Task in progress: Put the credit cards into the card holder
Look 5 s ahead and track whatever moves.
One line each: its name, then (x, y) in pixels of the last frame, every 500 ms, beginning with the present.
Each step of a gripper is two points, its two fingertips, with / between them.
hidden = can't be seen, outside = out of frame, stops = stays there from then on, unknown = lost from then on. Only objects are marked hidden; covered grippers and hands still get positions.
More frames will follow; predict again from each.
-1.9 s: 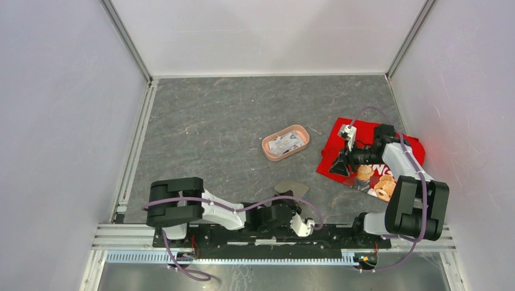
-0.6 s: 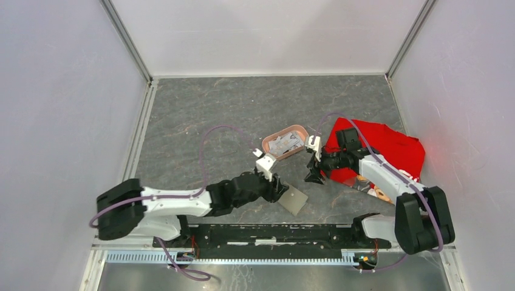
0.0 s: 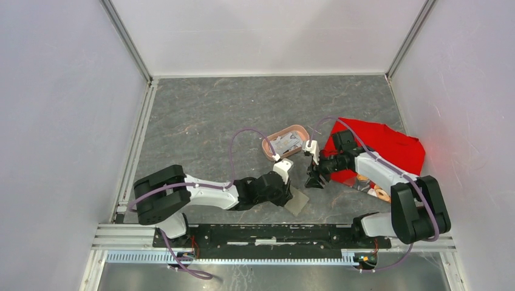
robot's left gripper: (290, 195)/(292, 196) (288, 197)/(289, 198) (276, 200)/(286, 200) (272, 210)/(284, 204) (265, 189)/(275, 183) (266, 193)/(275, 190) (278, 196)/(282, 195) (285, 196)/(289, 196) stops
robot's right gripper: (305, 185)/(306, 174) (303, 190)/(304, 179) (302, 193)/(302, 193) (293, 205)/(293, 204) (296, 197)/(294, 186) (297, 205)/(293, 188) (294, 204)/(292, 195) (295, 193)/(295, 191) (294, 196)/(293, 189) (300, 188)/(299, 179) (299, 195)/(297, 187)

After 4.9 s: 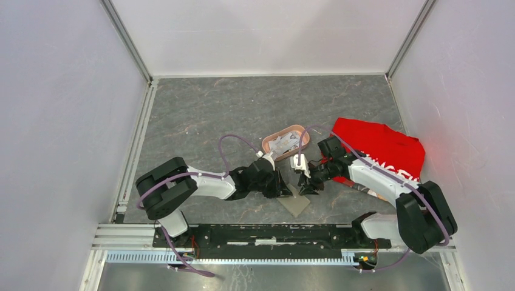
robot's right gripper: (299, 193)/(298, 185) (299, 191)/(298, 190) (299, 188)/(299, 188) (298, 181)/(298, 181) (297, 184)/(297, 184) (296, 194)/(296, 194) stops

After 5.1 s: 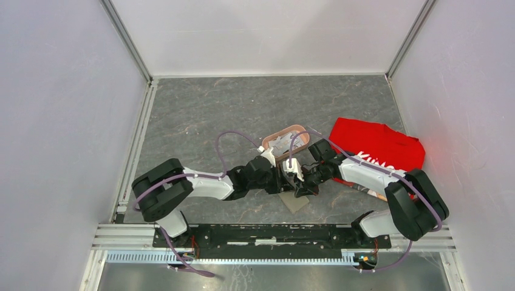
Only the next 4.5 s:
robot's left gripper: (294, 189)/(294, 189) (294, 192)/(294, 192) (293, 192)/(293, 192) (293, 192)/(293, 192) (293, 192)/(293, 192) (289, 188)/(290, 188) (256, 170)/(270, 173) (248, 168)/(263, 172) (249, 168)/(264, 172) (244, 141)/(263, 143)
robot's right gripper: (295, 196)/(295, 196) (295, 196)/(295, 196) (296, 192)/(296, 191) (295, 191)/(295, 191) (294, 191)/(294, 191) (299, 188)/(299, 183) (309, 197)/(305, 185) (307, 215)/(307, 215) (300, 202)/(300, 202) (319, 163)/(321, 141)

